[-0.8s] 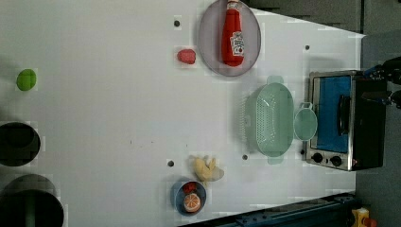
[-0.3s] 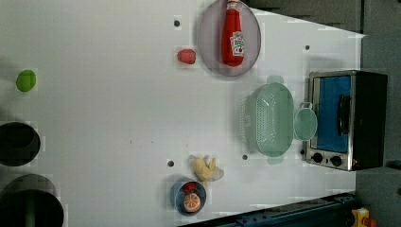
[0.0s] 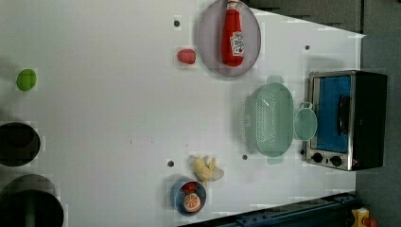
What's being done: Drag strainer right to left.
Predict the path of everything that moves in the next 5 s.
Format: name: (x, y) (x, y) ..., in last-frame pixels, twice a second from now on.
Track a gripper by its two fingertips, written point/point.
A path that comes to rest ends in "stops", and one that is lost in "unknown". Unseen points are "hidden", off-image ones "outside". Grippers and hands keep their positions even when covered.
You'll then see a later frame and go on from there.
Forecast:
green strainer: (269, 120) (269, 120) (269, 120) (269, 120) (265, 118) (254, 120) (238, 125) (221, 125) (204, 122) (187, 118) (172, 122)
robot gripper: outside (301, 121)/(323, 150) (276, 108)/(288, 135) (257, 101)/(259, 127) (254, 103)/(255, 130) (241, 106)/(245, 136) (222, 109)/(225, 138) (202, 107)/(204, 137) (183, 102)/(185, 134) (163, 97)/(166, 131) (146, 103)/(150, 137)

